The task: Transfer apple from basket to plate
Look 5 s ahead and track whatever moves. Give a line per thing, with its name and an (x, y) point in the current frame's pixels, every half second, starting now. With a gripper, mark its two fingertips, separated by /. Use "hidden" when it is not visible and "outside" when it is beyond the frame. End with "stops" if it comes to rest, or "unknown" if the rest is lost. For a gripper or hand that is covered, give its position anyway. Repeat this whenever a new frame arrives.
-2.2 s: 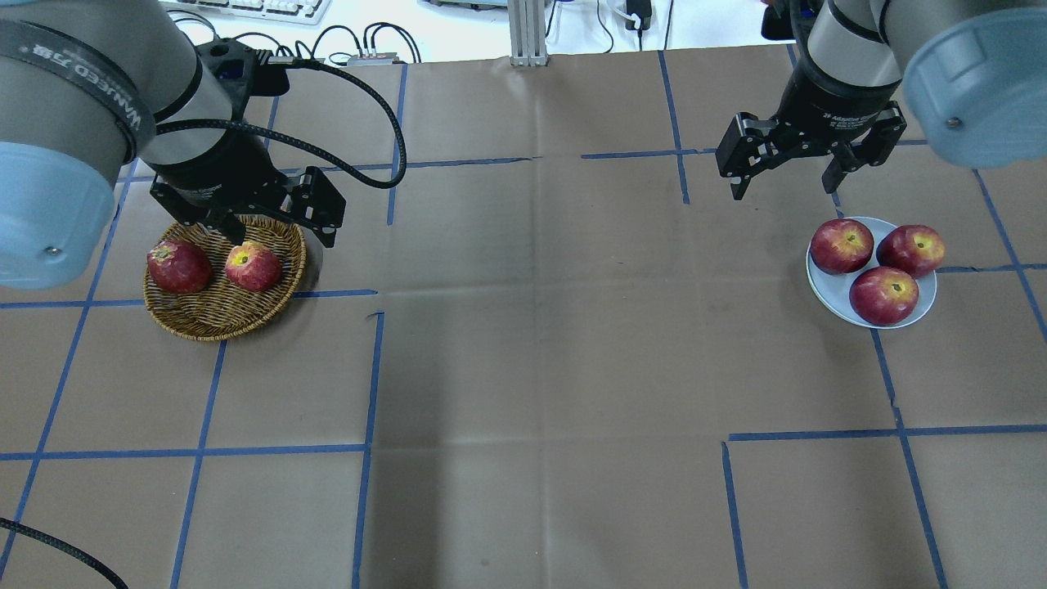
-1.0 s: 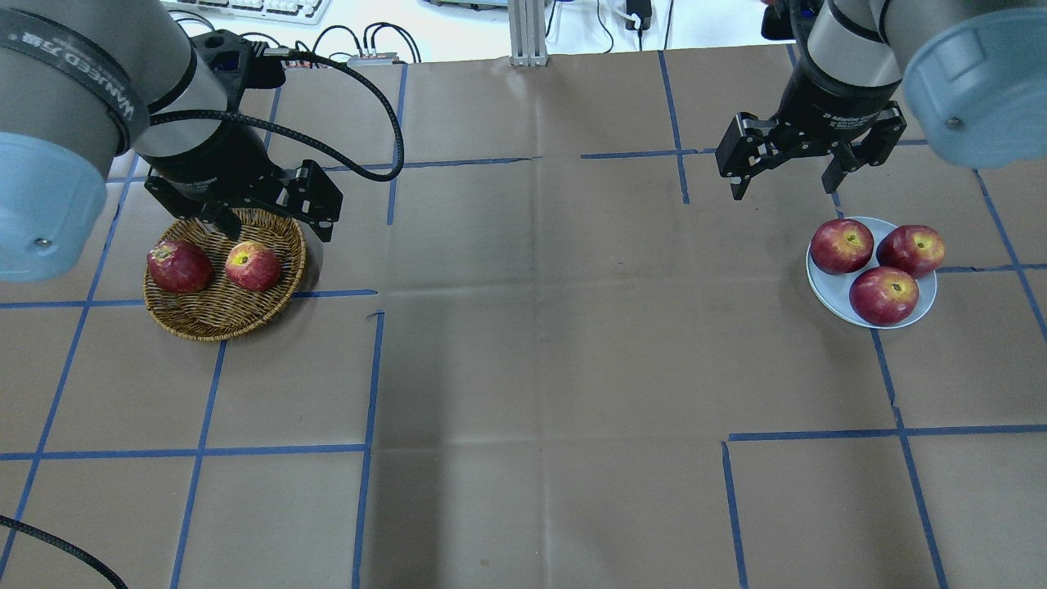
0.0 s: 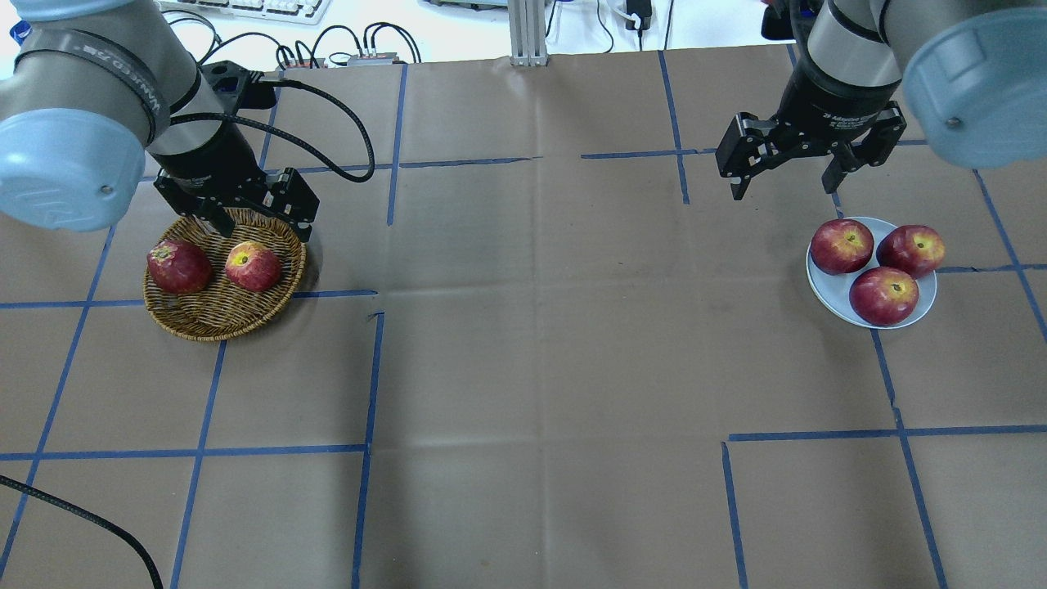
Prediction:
red and yellow apple: (252, 267) (252, 267) (252, 267) (252, 267) (252, 267) (252, 267) (251, 257) (250, 245) (338, 227) (416, 230) (482, 243)
robot's left gripper: (235, 232)/(305, 236) (240, 217)/(291, 237) (238, 214)/(278, 241) (240, 225)/(276, 253) (239, 247)/(274, 273) (243, 254)/(277, 279) (251, 261)/(275, 279) (252, 244)/(273, 258) (325, 221)/(354, 230) (452, 223)/(484, 228) (515, 239)/(546, 245)

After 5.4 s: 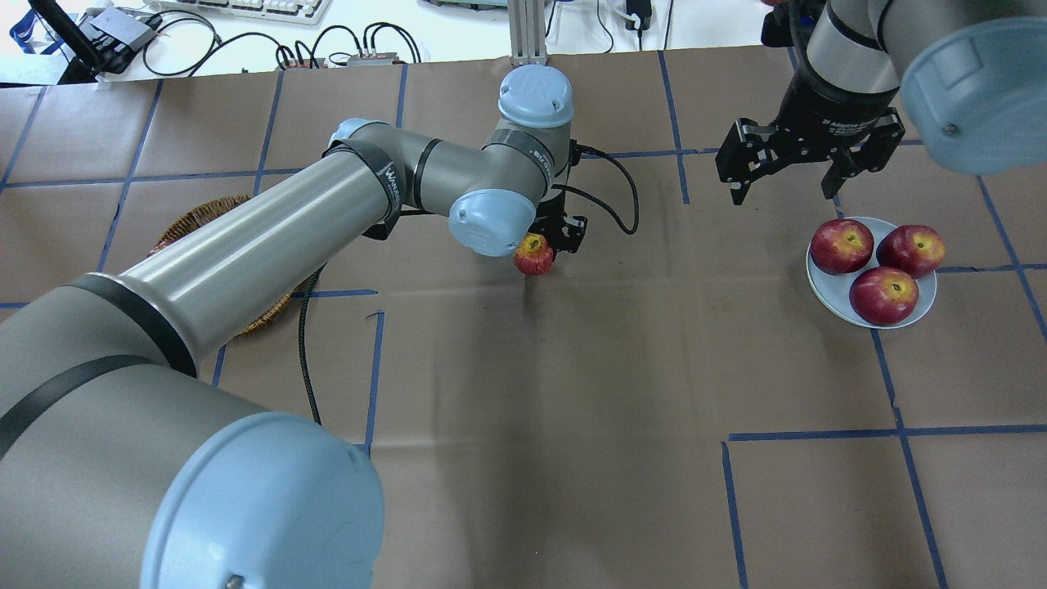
robot's left gripper: (520, 249)/(551, 255) (521, 255)/(551, 260) (509, 248)/(563, 257) (461, 213)/(524, 225) (303, 185)/(380, 200) (240, 190)/(324, 203) stops
robot's right gripper: (738, 197)/(822, 192) (738, 197)/(822, 192) (738, 198)/(822, 193) (738, 198)/(821, 193) (728, 193)/(811, 189) (619, 193)/(694, 193) (524, 227)/(587, 229) (497, 258)/(554, 258) (500, 268)/(555, 267) (505, 265)/(557, 264) (526, 249)/(557, 248)

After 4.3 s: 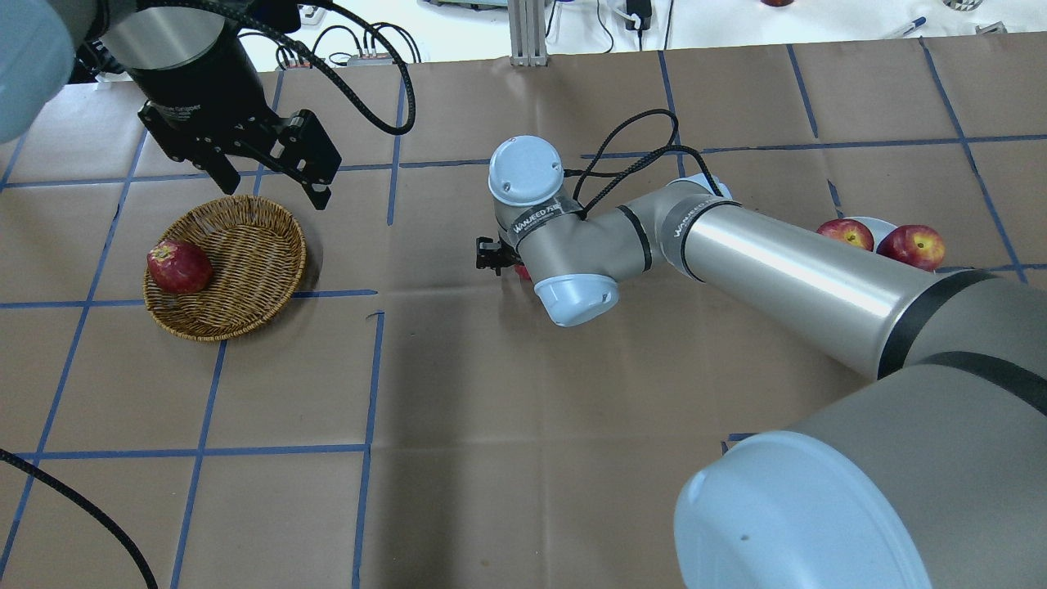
red and yellow apple: (535, 257) (538, 252) (558, 209) (687, 154) (835, 183) (902, 229) (907, 235) (908, 238) (906, 243) stops
robot's right gripper: (502, 268)/(556, 267) (520, 260)/(555, 259) (542, 217)/(574, 216) (668, 162)/(703, 158) (811, 191)/(845, 185) (875, 242)/(907, 237) (881, 251)/(913, 246) (883, 252)/(915, 247) (878, 252)/(935, 244) (889, 221)/(952, 211) (864, 166)/(931, 156)

